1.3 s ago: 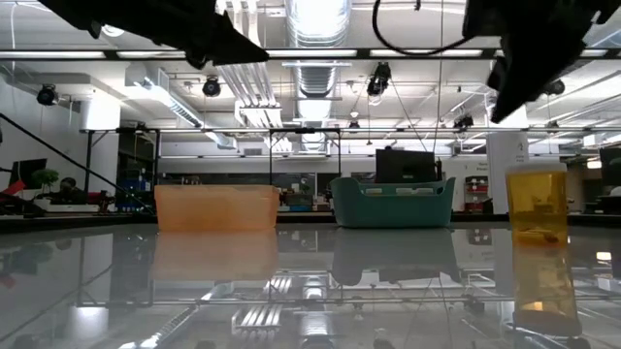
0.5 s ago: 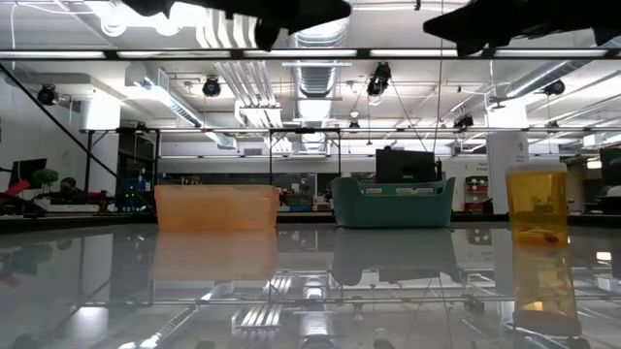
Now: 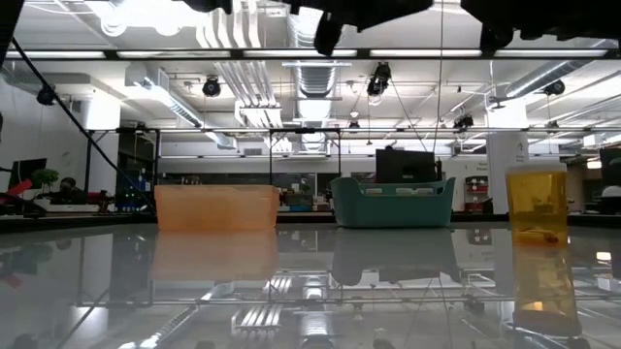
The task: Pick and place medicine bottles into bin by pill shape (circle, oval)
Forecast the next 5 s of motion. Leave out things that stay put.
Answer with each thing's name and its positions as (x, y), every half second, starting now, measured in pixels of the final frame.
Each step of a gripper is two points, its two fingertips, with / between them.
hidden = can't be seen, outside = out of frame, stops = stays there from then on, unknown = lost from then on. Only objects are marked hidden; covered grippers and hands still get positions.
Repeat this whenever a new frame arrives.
amber pill bottle with white cap: (537, 204) (537, 204) (537, 204) (537, 204) (537, 204) (537, 204) (537, 204) (537, 204) (502, 168) (395, 110) (285, 134)
robot's left gripper: outside (476, 25)/(476, 25) (516, 54)/(516, 54) (532, 101)/(532, 101) (518, 125)/(549, 111) (509, 146)/(562, 130) (518, 167)/(573, 159) (519, 168)/(561, 163) (499, 152)/(530, 148) (392, 85)/(411, 83) (279, 116)/(298, 115)
robot's right gripper: outside outside outside outside outside outside outside outside outside (494, 12)/(494, 12) (494, 9)/(494, 9)

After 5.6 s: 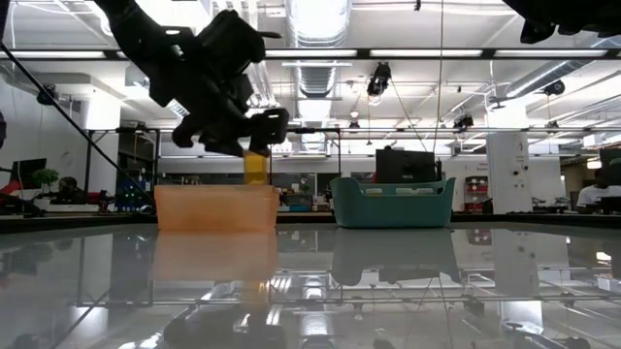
amber pill bottle with white cap: (255, 166) (250, 178) (246, 189) hidden hidden hidden hidden hidden hidden hidden hidden
robot's left gripper: (248, 152)/(266, 152) (239, 168)/(258, 166) (244, 177)/(263, 177) (241, 178)/(263, 179) (246, 163)/(268, 165) (272, 118)/(289, 109) (260, 152)/(260, 151) (249, 168)/(249, 168) (249, 188)/(249, 188) (248, 190)/(248, 190) (279, 133)/(279, 133)

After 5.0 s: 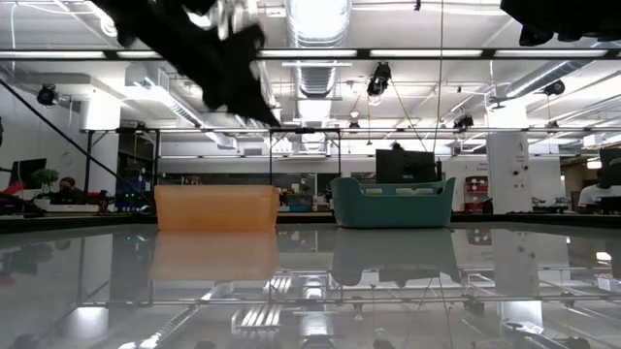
robot's left gripper: (279, 133)/(279, 133) (223, 29)/(223, 29) (183, 61)/(183, 61) (188, 85)/(188, 85) (179, 91)/(179, 91) (162, 68)/(162, 68) (161, 67)/(161, 67) (163, 73)/(163, 73) stops
robot's right gripper: (495, 18)/(495, 18) (503, 10)/(503, 10) (503, 9)/(503, 9) outside (516, 10)/(516, 10) (518, 26)/(518, 26) (508, 74)/(508, 74) (508, 90)/(508, 90) stops

